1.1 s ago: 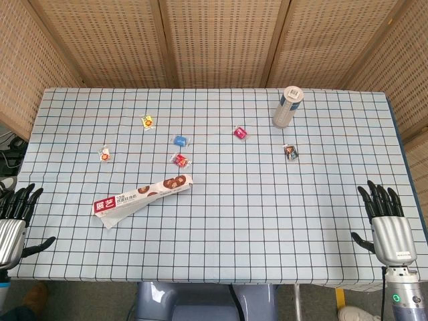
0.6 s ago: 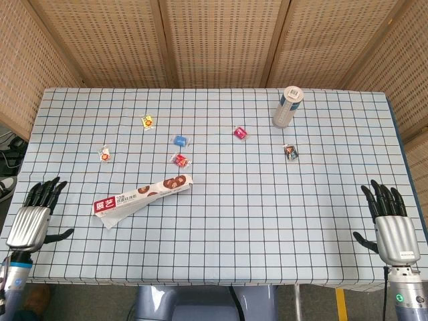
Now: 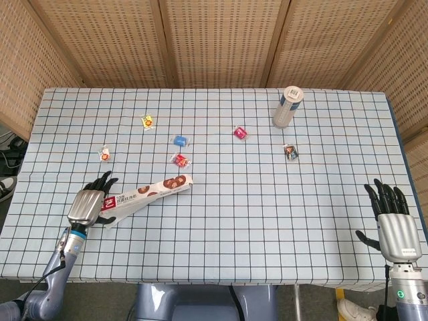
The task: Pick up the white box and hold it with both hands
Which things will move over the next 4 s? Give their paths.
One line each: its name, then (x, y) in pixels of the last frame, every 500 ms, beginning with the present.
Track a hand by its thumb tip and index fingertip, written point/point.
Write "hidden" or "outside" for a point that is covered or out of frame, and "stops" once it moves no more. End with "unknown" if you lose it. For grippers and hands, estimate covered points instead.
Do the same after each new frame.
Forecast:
long white baking paper box: (141, 198) (142, 194) (152, 187) (177, 187) (230, 189) (256, 192) (261, 193) (262, 193) (263, 190)
left robot hand: (115, 218)/(118, 179) (118, 213)/(121, 189) (127, 207)/(130, 187) (145, 204)/(151, 183) (194, 200)/(203, 180) (217, 203)/(227, 182) (220, 203)/(230, 182) (214, 202)/(226, 172) (203, 199)/(221, 153)
right robot hand: (356, 231)/(365, 185) (356, 232)/(366, 185) (348, 230)/(353, 183) (332, 226)/(329, 178) (297, 214)/(285, 166) (281, 208)/(266, 161) (274, 205)/(262, 168) (274, 202)/(269, 182) (278, 200)/(274, 181)

